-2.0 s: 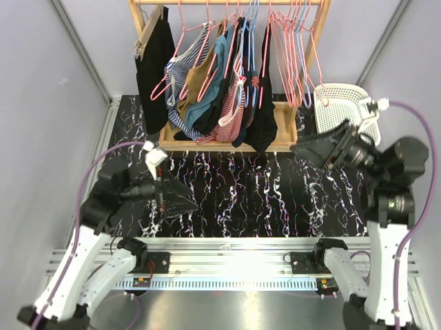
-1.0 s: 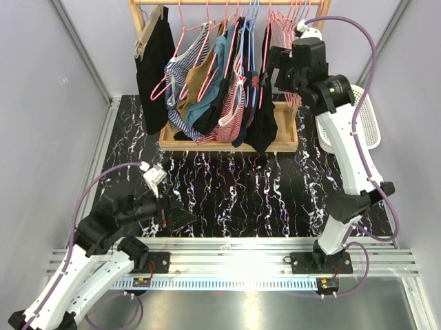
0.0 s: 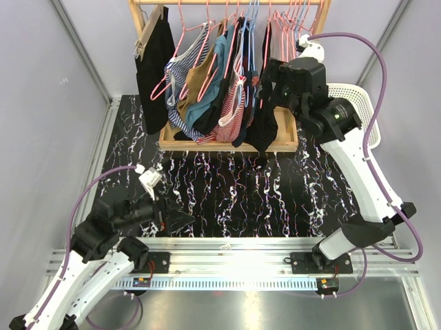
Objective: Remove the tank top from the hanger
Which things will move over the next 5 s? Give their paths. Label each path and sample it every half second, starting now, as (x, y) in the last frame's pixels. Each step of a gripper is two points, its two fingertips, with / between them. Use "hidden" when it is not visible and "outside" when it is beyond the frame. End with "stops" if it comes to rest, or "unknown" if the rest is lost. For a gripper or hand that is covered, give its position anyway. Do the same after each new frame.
black tank top: (263, 110) (263, 110) (263, 110) (263, 109) (263, 107) (263, 101) (265, 98) (271, 118) (277, 140) (266, 180) (256, 207)
pink hanger: (265, 55) (266, 55) (267, 55) (267, 55) (270, 54) (273, 50) (275, 51) (287, 87) (299, 126) (284, 166) (271, 183)
robot's left gripper: (181, 206)/(194, 217) (181, 206)/(193, 218) (179, 208)/(191, 219) (179, 208)/(191, 219) (179, 208)/(191, 219) (179, 208)/(191, 219) (178, 207)/(191, 218) (179, 202)/(190, 214) (187, 191)/(198, 203) (225, 206)/(227, 232) (228, 182)/(238, 208)
robot's right gripper: (258, 85)/(287, 91) (255, 79)/(272, 84) (258, 77)/(275, 83) (265, 67)/(282, 75) (265, 71)/(275, 75) (270, 88)/(273, 88) (274, 87)/(274, 87) (287, 89)/(287, 89) (305, 160)/(305, 160) (299, 229)/(299, 229) (292, 235)/(292, 234)

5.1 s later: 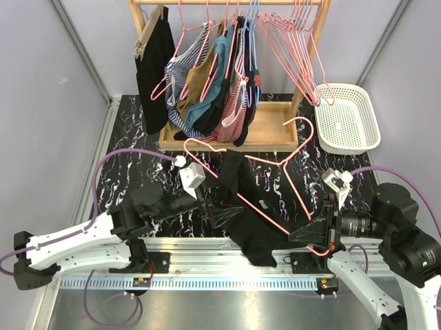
black tank top: (254, 213) (242, 207) (234, 210) (227, 212) (237, 224) (251, 230) (256, 230) (254, 235) (254, 239) stops
pink hanger: (269, 186) (269, 186) (267, 196) (263, 202) (270, 197) (289, 181) (281, 184) (258, 210) (250, 234) (250, 237) (253, 238)
robot's left gripper: (232, 180)/(243, 205) (209, 174)/(209, 174) (169, 169)/(169, 169) (158, 164)/(158, 164) (159, 164)/(163, 165) (168, 177)/(189, 191) (186, 193)/(196, 214) (153, 178)/(169, 199) (200, 230)/(199, 258) (199, 260)/(196, 268) (197, 239)/(195, 261)
robot's right gripper: (289, 234)/(289, 234) (287, 229)/(287, 229) (293, 245)/(293, 245) (291, 252)/(291, 252) (298, 258)/(298, 258) (313, 224)/(313, 224) (295, 228)/(295, 228) (286, 265)/(287, 264) (289, 267)/(289, 267) (294, 269)/(294, 269) (295, 267)/(295, 267)

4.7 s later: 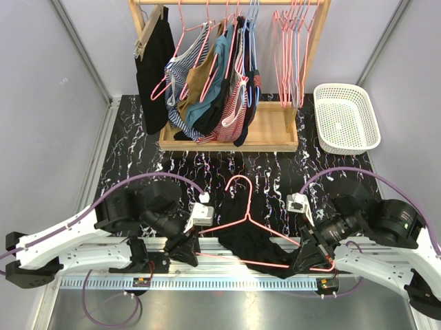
black tank top: (254, 239) (254, 239) (259, 241) (254, 226) (252, 225) (256, 225) (255, 228) (256, 221) (283, 197) (334, 130) (345, 99)
pink hanger: (250, 238) (255, 238) (248, 216) (231, 189) (225, 187) (218, 185) (187, 158) (174, 144) (182, 146) (201, 155) (209, 164)
robot's left gripper: (200, 255)/(198, 264) (198, 255)/(198, 255) (199, 237)/(199, 237) (191, 218)/(191, 218) (193, 229)/(193, 229) (184, 229)/(184, 229) (166, 206)/(166, 206) (158, 199)/(158, 199) (169, 205)/(169, 205) (181, 212)/(181, 212) (187, 218)/(187, 218)
robot's right gripper: (293, 267)/(293, 267) (296, 267)/(296, 267) (287, 243)/(302, 225) (279, 208)/(305, 203) (264, 204)/(264, 204) (298, 195)/(298, 195) (247, 227)/(270, 222) (243, 241)/(261, 238) (283, 183)/(283, 183) (341, 112)/(341, 112) (354, 61)/(366, 78)

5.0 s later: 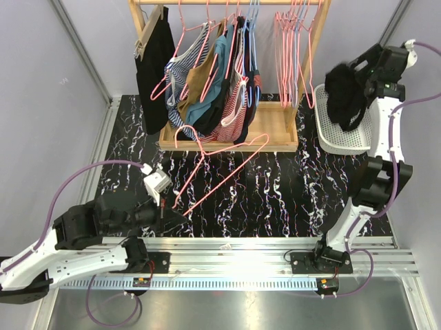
black tank top: (346, 96) (340, 115) stops
pink hanger: (209, 165) (217, 172) (235, 207) (235, 222) (228, 230) (233, 229) (249, 200) (288, 131) (284, 63) (281, 45) (277, 49)
robot's left gripper: (187, 219)/(187, 219) (185, 221)/(185, 221) (193, 247)/(193, 247) (186, 258)/(186, 258) (179, 265)/(179, 265) (176, 263)/(176, 263) (152, 212)/(171, 227) (136, 199)/(160, 208) (146, 201)/(168, 210) (145, 203)/(167, 212) (149, 204)/(169, 214)
robot's right gripper: (352, 64)/(366, 83) (334, 108)/(350, 126) (286, 185)/(299, 188) (282, 193)/(294, 188) (278, 257)/(272, 236) (270, 255)/(270, 255) (281, 234)/(281, 234) (323, 178)/(323, 178) (287, 109)/(287, 109) (280, 77)/(280, 77) (267, 100)/(292, 101)

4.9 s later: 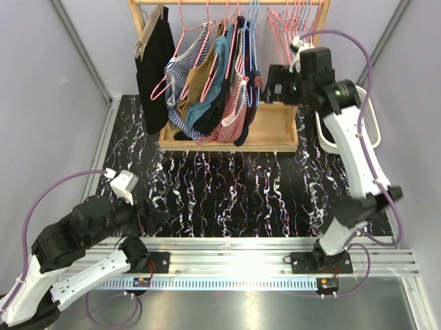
pink hanger: (278, 48) (266, 55) (272, 55) (280, 55) (284, 55) (284, 55) (286, 55) (288, 55) (290, 55) (285, 56) (280, 56)
rust-red tank top with dark trim: (255, 88) (255, 88) (255, 88) (255, 88) (256, 88) (258, 86) (260, 83) (265, 82) (274, 85) (316, 115) (358, 145)
blue hanger: (256, 54) (256, 54) (256, 54) (257, 54) (260, 53) (265, 52) (272, 51) (284, 53) (297, 60) (330, 88) (362, 116)
robot's left gripper: (148, 205)/(169, 214) (156, 202)/(177, 211) (157, 202)/(177, 212) (156, 203)/(175, 212) (154, 205)/(174, 214) (154, 206)/(173, 215) (152, 207)/(171, 215) (152, 207)/(170, 215) (152, 207)/(170, 215) (158, 201)/(176, 210) (163, 196)/(180, 207)
robot's right gripper: (263, 96)/(288, 97) (277, 135)/(300, 134) (264, 95)/(273, 96) (252, 73)/(266, 73) (257, 77)/(267, 78) (261, 81)/(262, 81) (271, 82)/(272, 82) (277, 84)/(278, 84) (293, 101)/(294, 101) (328, 145)/(329, 145) (432, 194)/(433, 194)

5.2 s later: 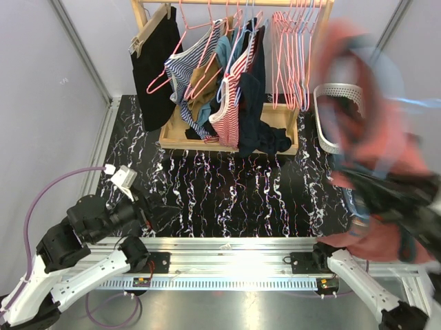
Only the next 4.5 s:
rust-red tank top with dark trim: (376, 158) (275, 217) (267, 228) (269, 229) (269, 228) (268, 229) (270, 230) (268, 227) (262, 219) (263, 221)
blue hanger: (376, 127) (253, 194) (252, 204) (252, 196) (252, 194) (257, 202) (254, 197) (255, 199) (256, 204) (260, 207)
robot's left gripper: (163, 197)/(180, 208) (166, 200)/(182, 212) (176, 189)/(195, 199) (193, 195)/(213, 204) (213, 195)/(213, 195) (181, 185)/(193, 188) (202, 191)/(221, 199) (214, 193)/(214, 193) (186, 182)/(186, 182) (195, 207)/(198, 208)
robot's right gripper: (345, 165)/(346, 165) (281, 238)/(281, 237) (270, 222)/(271, 222) (268, 217)/(268, 216) (268, 217)/(268, 217) (277, 229)/(277, 229) (269, 219)/(270, 219) (270, 220)/(271, 220) (276, 230)/(276, 230) (282, 236)/(283, 235)

